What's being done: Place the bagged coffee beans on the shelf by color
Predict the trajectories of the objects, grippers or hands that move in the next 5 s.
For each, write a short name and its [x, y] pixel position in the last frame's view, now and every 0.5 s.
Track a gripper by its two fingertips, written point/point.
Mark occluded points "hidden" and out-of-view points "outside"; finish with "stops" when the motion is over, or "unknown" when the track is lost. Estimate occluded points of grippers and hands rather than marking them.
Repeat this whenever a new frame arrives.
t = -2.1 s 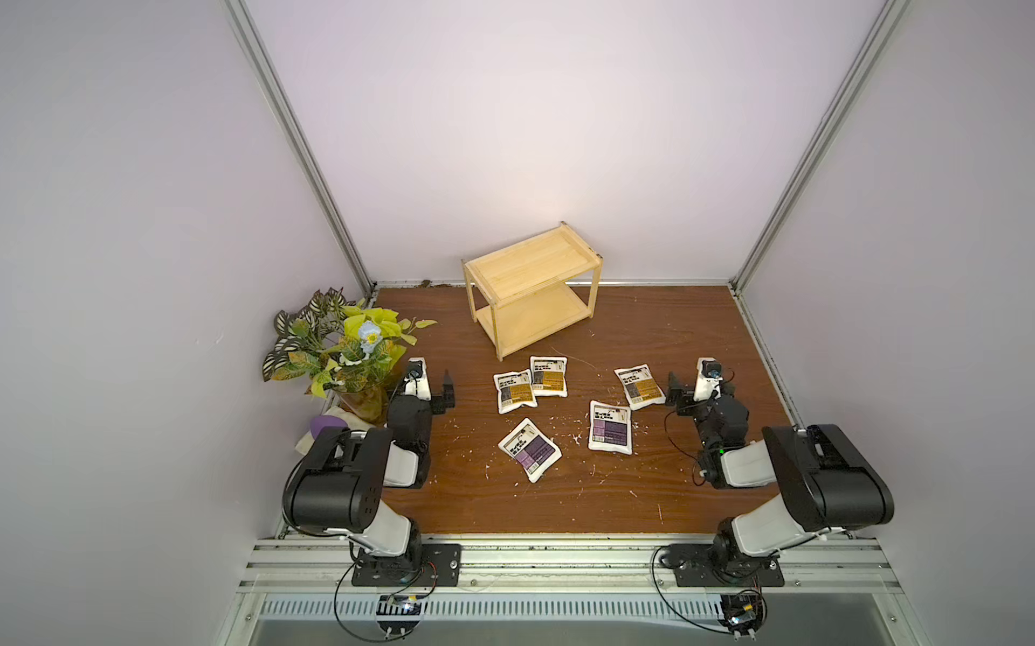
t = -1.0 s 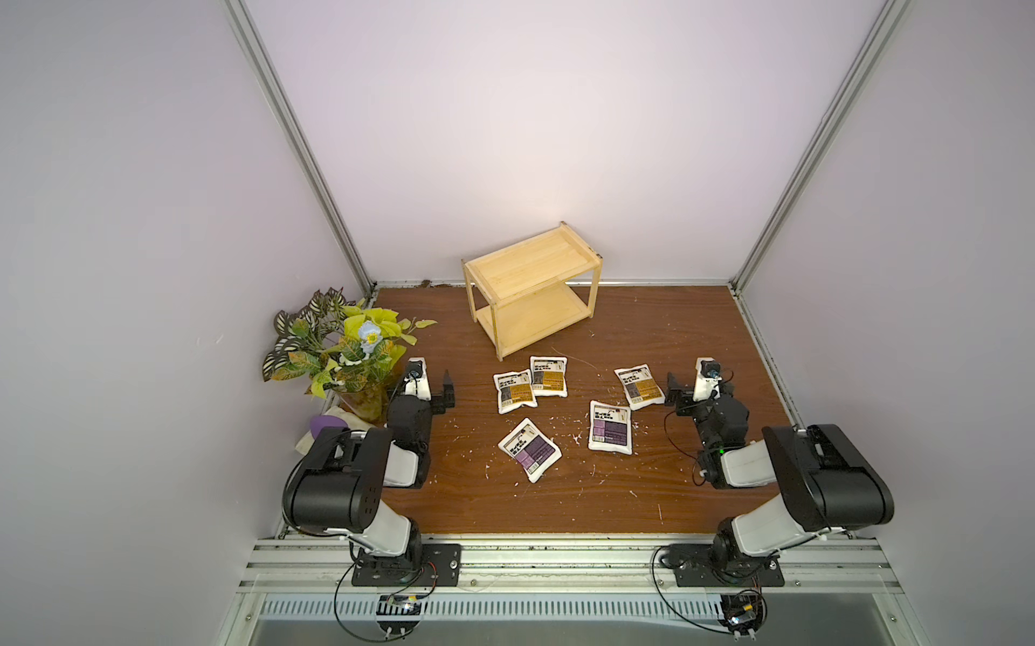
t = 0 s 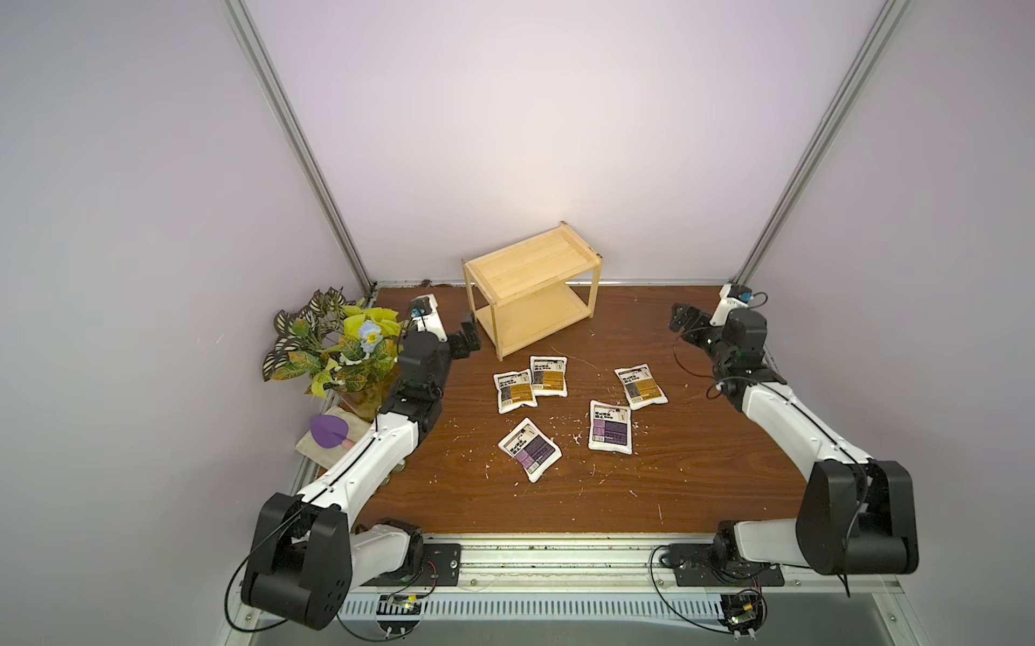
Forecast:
wooden two-tier shelf: [532, 291] [532, 291] [532, 291] [533, 292] [539, 301] [553, 308] [564, 310] stops
robot's left gripper: [432, 319]/[472, 313] [463, 278]/[501, 265] [458, 291]/[493, 276] [478, 293]/[509, 279] [478, 293]/[509, 280] [497, 298]/[528, 287] [506, 301]/[538, 292] [467, 280]/[501, 267] [464, 360]/[500, 347] [473, 410]/[505, 395] [480, 407]/[511, 391]
robot's right gripper: [673, 305]/[706, 319] [622, 245]/[641, 259] [591, 242]/[607, 256] [579, 263]/[592, 277] [585, 283]/[599, 298] [599, 302]/[615, 318] [627, 289]/[645, 309] [645, 301]/[665, 319] [591, 393]/[613, 404] [547, 410]/[570, 419] [520, 392]/[543, 400]

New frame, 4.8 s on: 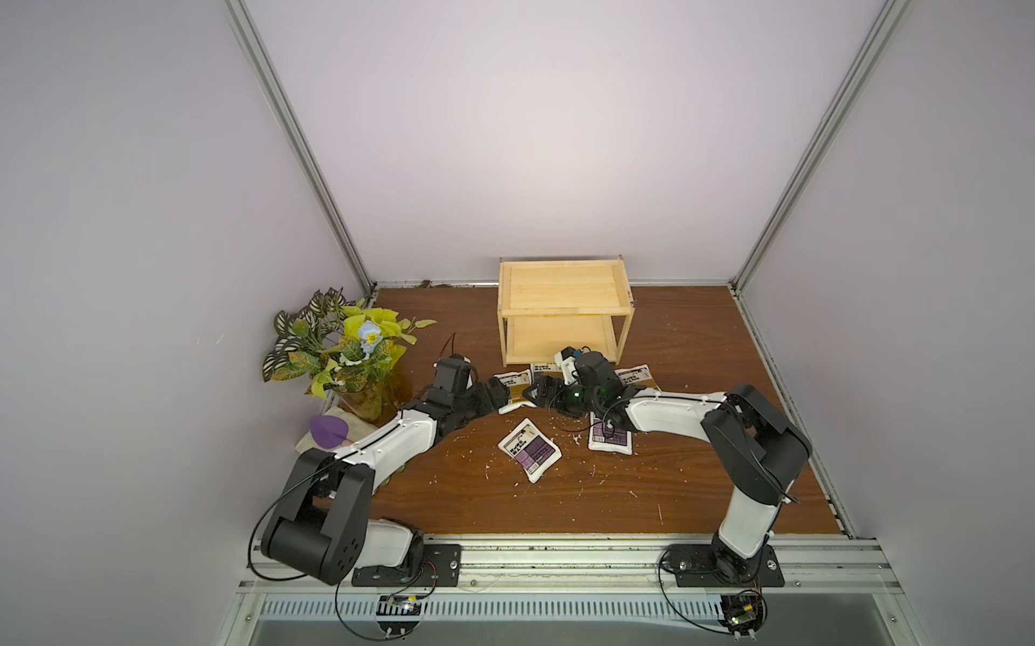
yellow coffee bag: [514, 391] [514, 391] [515, 391] [516, 397] [517, 399] [519, 389] [521, 368] [531, 320] [533, 283] [526, 277] [522, 282]
robot's left gripper: [477, 406]/[509, 391] [476, 404]/[502, 384] [479, 399]/[501, 377] [482, 397]/[504, 376] [479, 394]/[502, 374] [483, 395]/[511, 379] [481, 350]/[510, 335] [470, 315]/[498, 298] [477, 309]/[504, 292] stops
robot's right gripper: [524, 393]/[547, 401] [518, 395]/[538, 403] [515, 396]/[528, 401] [520, 407]/[525, 409] [523, 408]/[524, 409] [530, 405]/[531, 406] [530, 380]/[531, 380] [543, 326]/[544, 326] [543, 291]/[544, 291] [533, 287]/[535, 287] [525, 287]/[537, 289]

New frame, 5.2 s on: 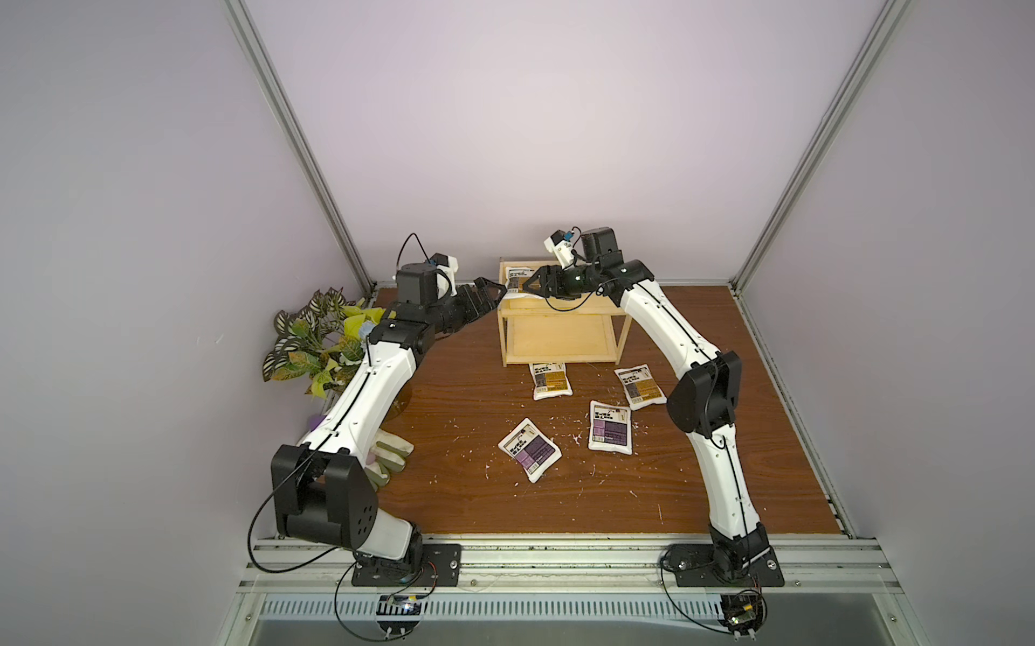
robot's left gripper: [477, 306]/[504, 289] [477, 304]/[504, 287] [477, 304]/[504, 287] [478, 304]/[504, 287] [477, 313]/[503, 296] [474, 349]/[503, 334] [484, 396]/[514, 382] [493, 395]/[522, 382] stops
robot's right gripper: [524, 285]/[540, 287] [528, 274]/[547, 276] [525, 274]/[544, 279] [524, 273]/[542, 278] [532, 273]/[553, 277] [570, 310]/[590, 312] [586, 384]/[605, 389] [579, 380]/[597, 387] [564, 377]/[580, 383] [558, 379]/[571, 384] [566, 391]/[569, 392]

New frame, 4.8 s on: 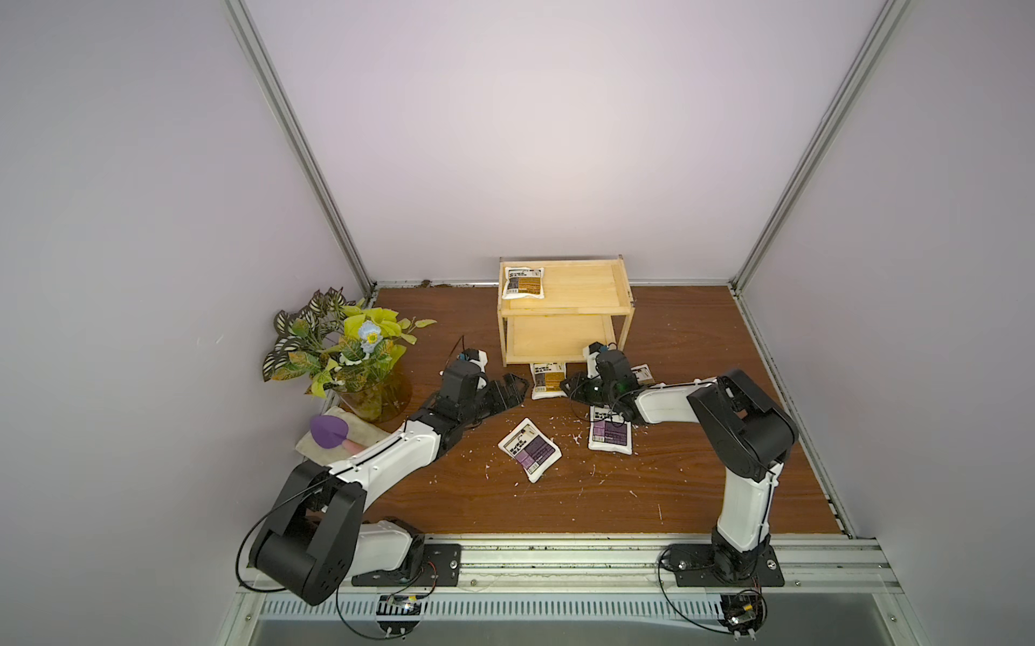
yellow coffee bag: [548, 380] [551, 386] [551, 394] [551, 402] [551, 405] [551, 405] [549, 405] [544, 405] [542, 405] [546, 401] [554, 386]
robot's left gripper: [499, 396]/[528, 384] [500, 398]/[529, 385] [502, 400]/[531, 387] [506, 406]/[534, 394] [507, 407]/[536, 395] [509, 409]/[538, 397] [514, 407]/[542, 397] [517, 406]/[545, 396] [517, 404]/[546, 394] [517, 380]/[547, 373] [507, 354]/[539, 347]
robot's right gripper: [561, 384]/[567, 387] [569, 397]/[569, 397] [570, 416]/[573, 416] [561, 410]/[573, 413] [558, 407]/[571, 411] [555, 406]/[568, 410] [551, 406]/[562, 412] [549, 408]/[554, 412] [552, 410]/[552, 410] [555, 405]/[556, 405] [564, 392]/[565, 393]

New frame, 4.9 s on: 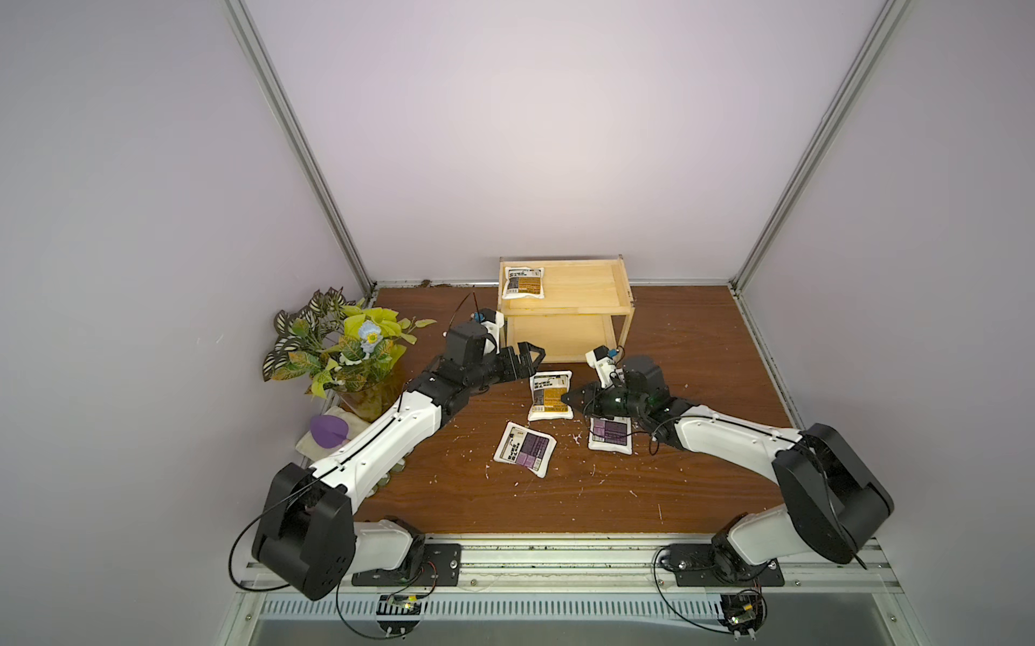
yellow coffee bag: [551, 396] [563, 349] [574, 302] [571, 289] [566, 285] stops
robot's left gripper: [511, 359]/[543, 353] [498, 325]/[531, 318] [505, 312]/[539, 306] [506, 313]/[540, 306] [506, 314]/[539, 308] [506, 314]/[539, 308] [506, 315]/[539, 308] [506, 315]/[539, 309] [504, 322]/[536, 316] [505, 367]/[538, 363] [508, 382]/[540, 378]
robot's right gripper: [562, 398]/[563, 399] [579, 351]/[580, 351] [591, 299]/[591, 300] [580, 287]/[581, 287] [574, 280]/[579, 283] [572, 278]/[582, 283] [575, 279]/[586, 284] [576, 277]/[588, 283] [593, 278]/[604, 284] [656, 334]/[671, 346] [654, 367]/[671, 380]

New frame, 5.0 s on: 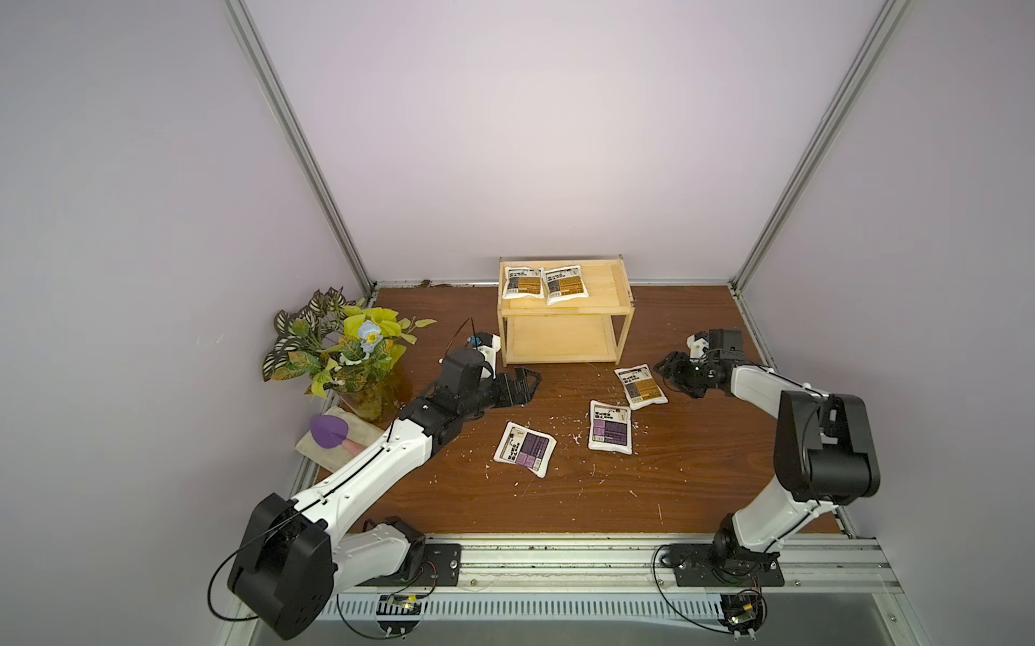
yellow coffee bag: [640, 386] [640, 386] [628, 404] [623, 412] [622, 412] [607, 410] [579, 411] [557, 412] [560, 410] [557, 414] [551, 417]
robot's left gripper: [508, 382]/[540, 378] [511, 381]/[543, 377] [514, 380]/[546, 376] [516, 385]/[547, 380] [519, 384]/[550, 380] [520, 384]/[552, 380] [522, 385]/[553, 380] [522, 391]/[552, 383] [520, 414]/[548, 401] stops
robot's right gripper: [654, 367]/[671, 380] [640, 361]/[656, 371] [606, 381]/[622, 388] [631, 380]/[648, 389] [638, 401]/[658, 411] [619, 404]/[638, 413] [581, 396]/[598, 404] [558, 417]/[576, 422] [568, 379]/[587, 384] [560, 396]/[575, 401] [557, 407]/[568, 415]

